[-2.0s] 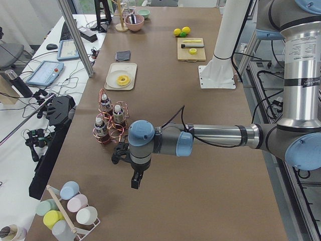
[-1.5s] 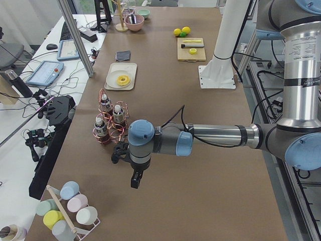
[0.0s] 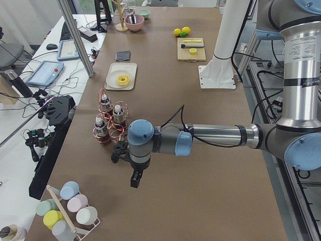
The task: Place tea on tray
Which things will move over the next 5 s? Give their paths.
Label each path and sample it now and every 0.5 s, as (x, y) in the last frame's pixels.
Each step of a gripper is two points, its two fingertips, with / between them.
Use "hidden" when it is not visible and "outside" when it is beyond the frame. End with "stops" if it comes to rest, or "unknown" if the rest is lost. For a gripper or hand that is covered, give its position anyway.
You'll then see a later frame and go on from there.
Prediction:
robot's left gripper: (137, 184)/(143, 166) (137, 184)/(143, 166) (137, 184)/(143, 166) (137, 183)/(144, 165) (135, 163)/(142, 147) (129, 140)/(138, 126) (134, 129)/(138, 114) (132, 122)/(138, 108) (128, 112)/(134, 100) (126, 107)/(131, 97) (122, 113)/(128, 103)

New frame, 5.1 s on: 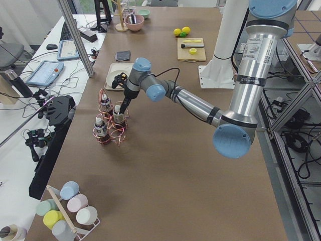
tea bottle with white cap: (119, 117) (119, 117) (119, 117) (119, 117) (118, 115) (116, 106) (116, 98) (130, 86) (144, 75) (153, 66) (158, 64)
robot's left gripper: (122, 113)/(128, 103) (118, 113)/(123, 104) (116, 113)/(121, 104) (117, 113)/(120, 106) (116, 111)/(118, 107) (110, 101)/(111, 97) (110, 87)/(112, 82) (122, 73)/(123, 69) (141, 66)/(142, 62) (153, 55)/(153, 52) (158, 55)/(158, 52)

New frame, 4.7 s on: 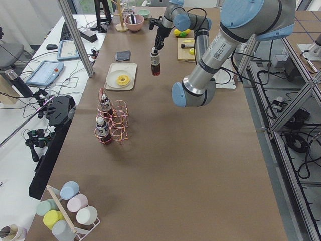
tea bottle with white cap: (155, 63) (159, 64) (162, 66) stops
robot's left gripper: (155, 54)/(155, 51) (160, 56)/(160, 53) (162, 58)/(162, 55) (162, 59)/(162, 56) (163, 60)/(163, 57) (163, 59)/(163, 51) (154, 60)/(155, 51) (142, 68)/(143, 59) (137, 89)/(139, 80) (129, 117)/(134, 107) (131, 139)/(136, 127)
robot's right gripper: (160, 1)/outside (160, 1)/outside (160, 1)/outside (160, 1)/outside (160, 1)/outside (160, 1)/outside (159, 1)/outside (158, 1)/outside (153, 2)/outside (147, 8)/(146, 5) (145, 24)/(144, 20)

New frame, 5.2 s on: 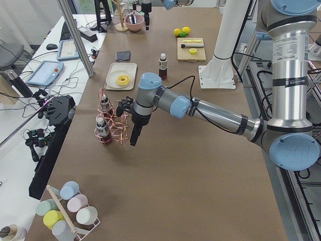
tea bottle with white cap: (163, 67) (163, 67) (163, 67) (163, 67) (163, 67) (163, 67) (163, 68) (158, 66) (144, 60) (131, 54) (123, 52)
robot's left gripper: (133, 145)/(138, 132) (137, 159)/(141, 144) (138, 163)/(142, 148) stops
robot's right gripper: (147, 29)/(146, 25) (154, 40)/(155, 34) (162, 52)/(162, 45) (162, 56)/(162, 49) (161, 57)/(162, 52) (162, 57)/(162, 53) (162, 58)/(162, 54) (161, 55)/(161, 53) (150, 44)/(150, 42) (129, 38)/(130, 35) (118, 40)/(118, 38)

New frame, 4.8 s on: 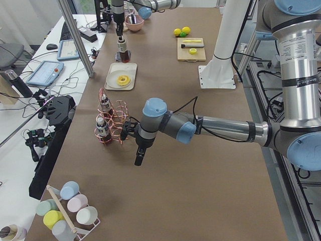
tea bottle with white cap: (123, 51) (122, 54) (120, 57) stops
robot's right gripper: (120, 38)/(121, 36) (117, 42)/(118, 40) (117, 46)/(117, 43) (118, 48)/(118, 45) (118, 48)/(119, 44) (117, 42)/(119, 36) (128, 31)/(130, 25) (141, 24)/(140, 17) (148, 12)/(144, 5) (155, 3)/outside outside

